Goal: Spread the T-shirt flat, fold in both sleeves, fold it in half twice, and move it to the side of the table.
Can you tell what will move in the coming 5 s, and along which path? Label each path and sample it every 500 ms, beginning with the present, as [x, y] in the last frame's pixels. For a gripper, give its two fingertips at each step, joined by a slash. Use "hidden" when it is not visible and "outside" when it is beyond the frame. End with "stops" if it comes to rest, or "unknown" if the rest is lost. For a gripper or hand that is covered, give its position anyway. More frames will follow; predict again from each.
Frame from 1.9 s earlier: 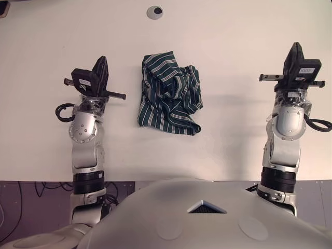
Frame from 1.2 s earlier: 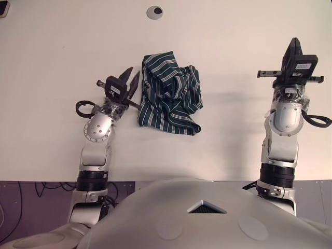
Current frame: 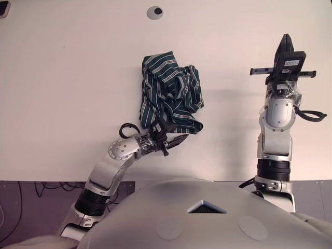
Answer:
left gripper: [180, 125]/[189, 134] [142, 125]/[149, 137] [134, 124]/[139, 138] [170, 125]/[173, 138] [184, 121]/[186, 133] [194, 120]/[195, 126] [186, 105]/[186, 107] [152, 68]/[153, 71] [173, 107]/[176, 119] [189, 122]/[192, 136] [195, 123]/[197, 130]
right gripper: [288, 34]/[286, 34] [282, 32]/[280, 32] [278, 30]/[275, 30] [273, 29]/[271, 29] [269, 29]/[267, 29] [263, 29]/[261, 29] [260, 29]/[258, 29] [260, 28]/[258, 28] [260, 28]/[258, 28] [257, 27]/[255, 27] [255, 26]/[253, 26]

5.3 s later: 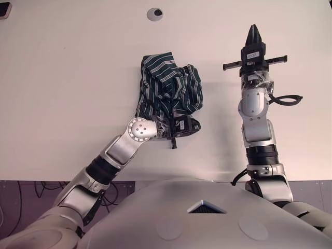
green striped T-shirt: [169, 95] [166, 94] [151, 83] [145, 78] [147, 79] [148, 79] [151, 70] [159, 48] [167, 25] [164, 9] [165, 15]
left gripper: [199, 123]/[199, 126] [164, 104]/[165, 108] [103, 39]/[107, 42] [88, 12]/[94, 14] [101, 18]/[107, 20] [104, 16]/[110, 18] [106, 15]/[112, 17] outside outside outside outside
right gripper: [255, 24]/[253, 24] [256, 26]/[254, 26] [256, 26]/[254, 26] [210, 57]/[208, 67] [175, 84]/[172, 99] [168, 94]/[165, 107] [163, 100]/[160, 112] outside outside outside outside

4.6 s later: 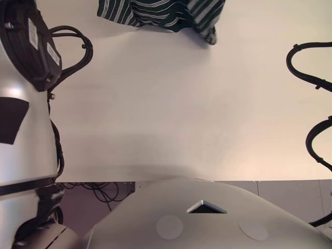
green striped T-shirt: [163, 6] [166, 17] [171, 88] [165, 117] [165, 117] [166, 117] [169, 108] [174, 95] [175, 93] [174, 86] [172, 84]
left gripper: outside outside [122, 126]/[122, 129] [145, 179]/[145, 182] [129, 165]/[126, 185] [124, 114]/[123, 122] [124, 71]/[124, 73] [131, 42]/[132, 45] [157, 97]/[157, 99] [140, 138]/[139, 140] [153, 123]/[152, 125]
right gripper: outside outside [241, 113]/[241, 115] [223, 162]/[223, 171] [233, 162]/[237, 176] [212, 103]/[213, 110] [211, 60]/[209, 62] [217, 39]/[215, 41] [174, 83]/[173, 85] [172, 73]/[172, 76] [171, 71]/[170, 73]

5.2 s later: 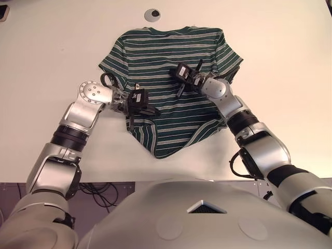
green striped T-shirt: [172, 84] [177, 80] [185, 87] [191, 100] [186, 92] [184, 94] [182, 97] [182, 96] [184, 94] [181, 97] [179, 98]
left gripper: [161, 112]/[160, 114] [137, 140]/[137, 142] [167, 77]/[167, 79] [173, 79]/[173, 81] [171, 77]/[171, 79] [169, 79]/[170, 81] [170, 96]/[170, 99] [167, 119]/[167, 121] [156, 143]/[155, 145] [148, 65]/[149, 67] [147, 46]/[148, 48]
right gripper: [170, 70]/[170, 72] [179, 68]/[179, 70] [199, 93]/[198, 95] [214, 142]/[214, 144] [210, 150]/[210, 152] [201, 175]/[201, 177] [204, 87]/[204, 90] [173, 72]/[172, 74] [177, 65]/[177, 67] [173, 66]/[172, 68] [164, 103]/[164, 105]

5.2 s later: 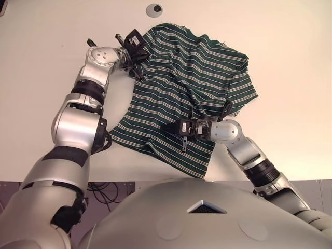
green striped T-shirt: [179, 98] [171, 98] [169, 99] [169, 99] [169, 99] [168, 99] [167, 98] [166, 98] [166, 98] [165, 99] [165, 102]
left gripper: [149, 54]/[149, 56] [120, 53]/[121, 55] [103, 54]/[108, 57] [94, 75]/[105, 80] [112, 87]/[119, 91] [115, 84]/[120, 87] [112, 81]/[114, 83] [113, 71]/[114, 74] [119, 62]/[120, 64] [127, 57]/[130, 60] [134, 66]/[143, 71]
right gripper: [160, 127]/[160, 129] [172, 136]/[172, 138] [180, 108]/[180, 110] [194, 65]/[192, 67] [193, 70]/[191, 71] [187, 76]/[186, 78] [182, 85]/[181, 87] [178, 87]/[177, 89] [175, 87]/[174, 89] [173, 88]/[172, 90] [172, 87]/[171, 89]

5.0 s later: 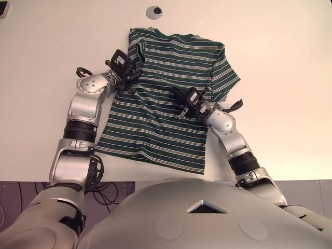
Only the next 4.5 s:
green striped T-shirt: [165, 102] [165, 102] [165, 102] [165, 102] [174, 102] [181, 103] [180, 106] stops
left gripper: [134, 66]/[143, 71] [139, 51]/[150, 62] [133, 74]/[141, 86] [131, 102]/[132, 104] [140, 121]/[140, 124] [148, 137]/[148, 140] [151, 137]/[151, 139] [143, 132]/[143, 134] [124, 128]/[124, 135] [124, 132]/[123, 147]
right gripper: [172, 87]/[171, 89] [217, 58]/[215, 59] [246, 72]/[243, 74] [232, 78]/[226, 80] [233, 70]/[229, 73] [228, 64]/[225, 67] [203, 66]/[199, 69] [207, 67]/[198, 73] [236, 86]/[228, 99] [236, 123]/[235, 142]

